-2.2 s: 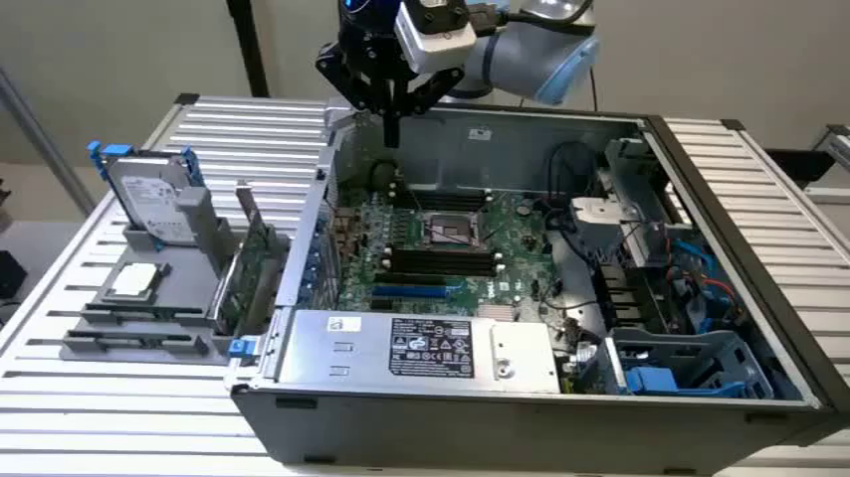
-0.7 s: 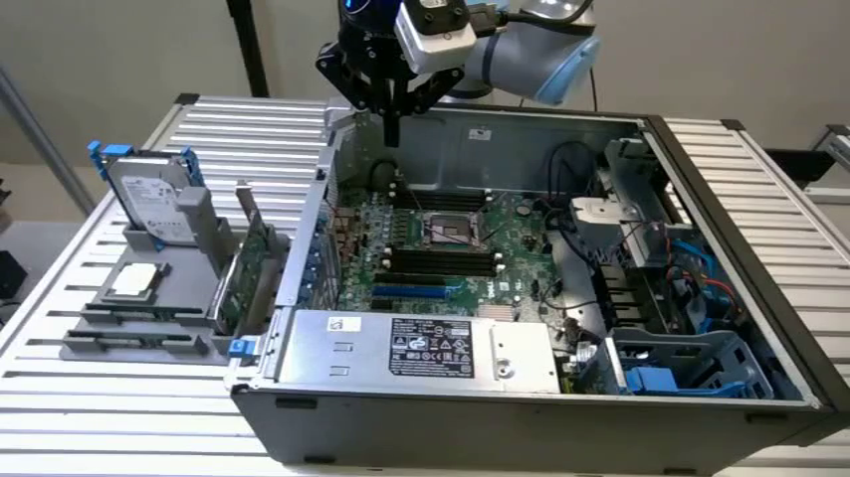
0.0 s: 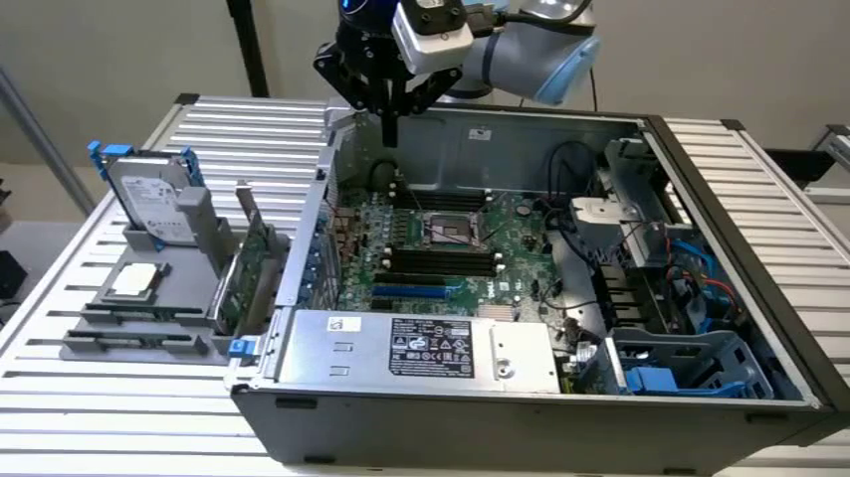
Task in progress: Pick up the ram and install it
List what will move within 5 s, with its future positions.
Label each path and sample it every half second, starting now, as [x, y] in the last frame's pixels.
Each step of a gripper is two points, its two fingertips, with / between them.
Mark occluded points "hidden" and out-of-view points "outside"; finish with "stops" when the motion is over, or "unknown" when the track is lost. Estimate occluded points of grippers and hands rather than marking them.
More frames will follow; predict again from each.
gripper: [391, 139]/[391, 139] [374, 141]/[374, 141] [351, 144]/[351, 144] [327, 146]/[327, 146] [303, 148]/[303, 148] [278, 151]/[278, 151] [253, 155]/[253, 155] [228, 160]/[228, 160] [205, 164]/[205, 164] [183, 170]/[183, 170] [162, 175]/[162, 175]

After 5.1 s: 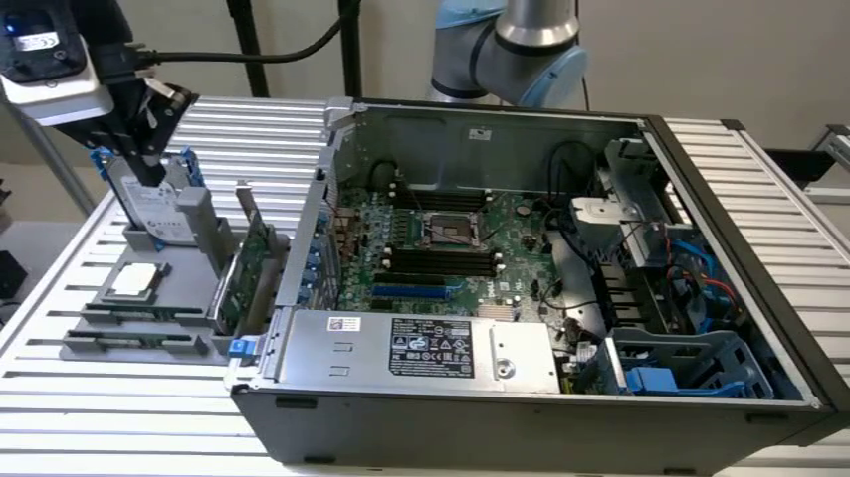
gripper: [158, 177]/[158, 177] [139, 183]/[139, 183] [120, 190]/[120, 190] [100, 196]/[100, 196] [84, 201]/[84, 201] [81, 202]/[81, 202] [81, 202]/[81, 202] [81, 202]/[81, 202] [78, 208]/[78, 208] [72, 226]/[72, 226] [74, 231]/[74, 231]

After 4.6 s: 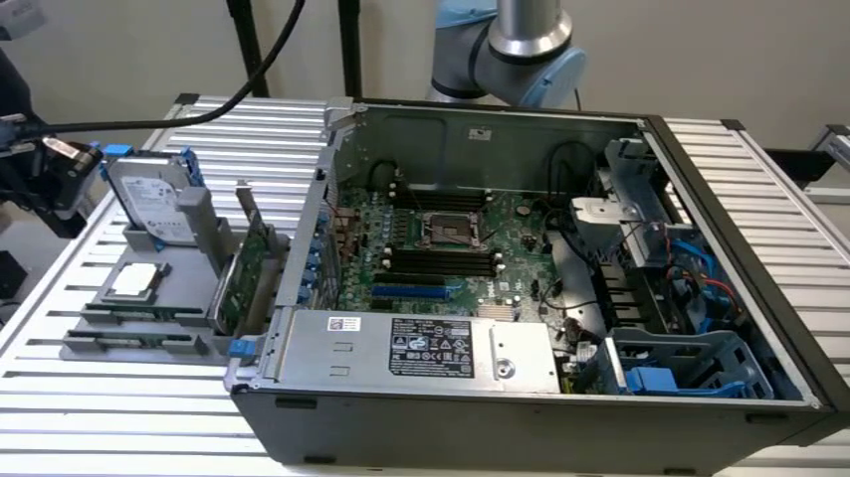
gripper: [73, 228]/[73, 228] [75, 232]/[75, 232] [76, 235]/[76, 235] [78, 239]/[78, 239] [79, 243]/[79, 243] [80, 247]/[80, 247] [82, 251]/[82, 251] [83, 254]/[83, 254] [85, 258]/[85, 258] [87, 262]/[87, 262] [89, 265]/[89, 265]

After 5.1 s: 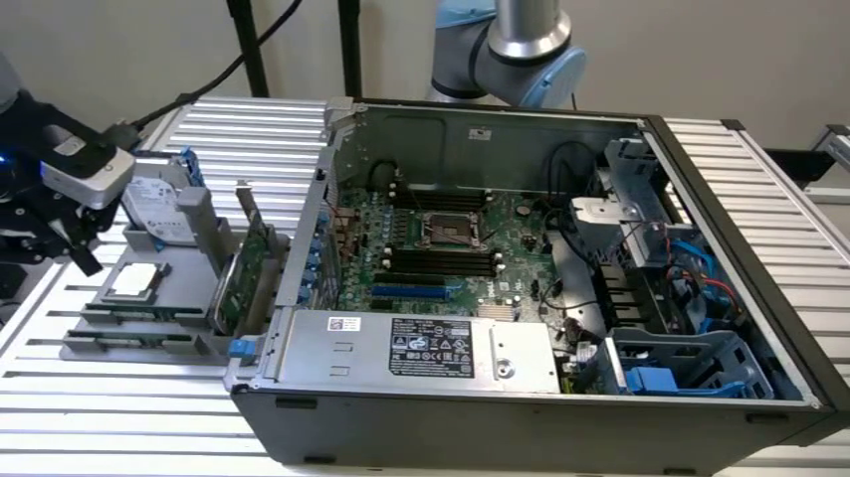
gripper: [89, 266]/[89, 266] [91, 270]/[91, 270] [93, 275]/[93, 275] [95, 279]/[95, 279] [97, 284]/[97, 284] [100, 289]/[100, 289] [103, 294]/[103, 294] [105, 299]/[105, 299] [108, 303]/[108, 303] [112, 308]/[112, 308] [117, 314]/[117, 314]

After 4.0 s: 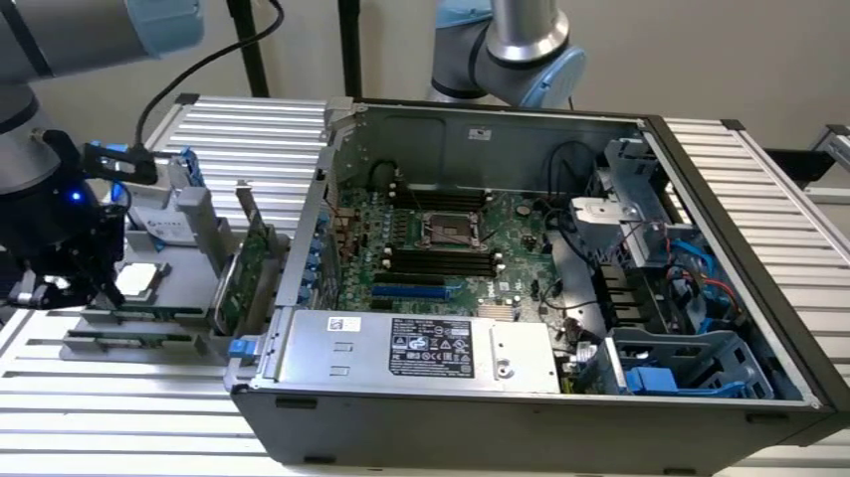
gripper: [108, 303]/[108, 303] [112, 308]/[112, 308] [117, 314]/[117, 314] [135, 282]/[101, 350] [138, 287]/[105, 355] [142, 292]/[110, 360] [143, 297]/[112, 364] stops

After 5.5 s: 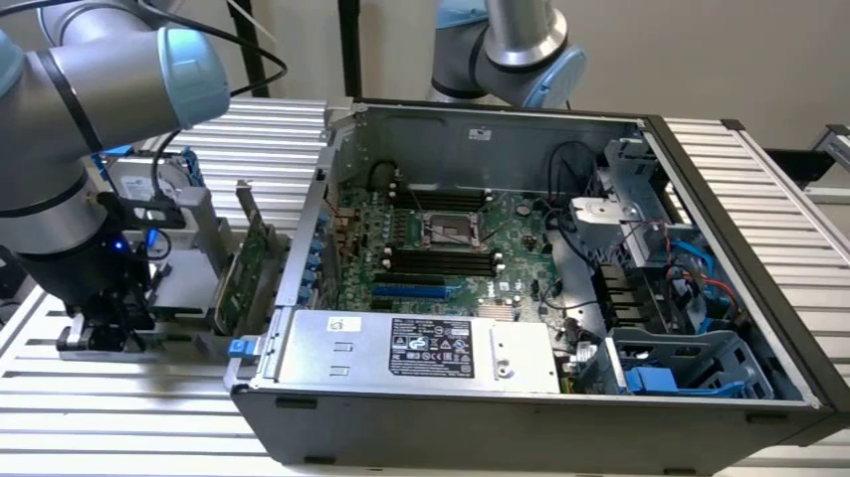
gripper: [145, 302]/[117, 369] [136, 340]/[136, 340] [136, 340]/[136, 340] [135, 342]/[135, 342] [134, 343]/[134, 343] [134, 343]/[134, 343] [134, 343]/[134, 343] [134, 343]/[134, 343] [134, 342]/[134, 342] [132, 340]/[132, 340] [128, 335]/[128, 335]

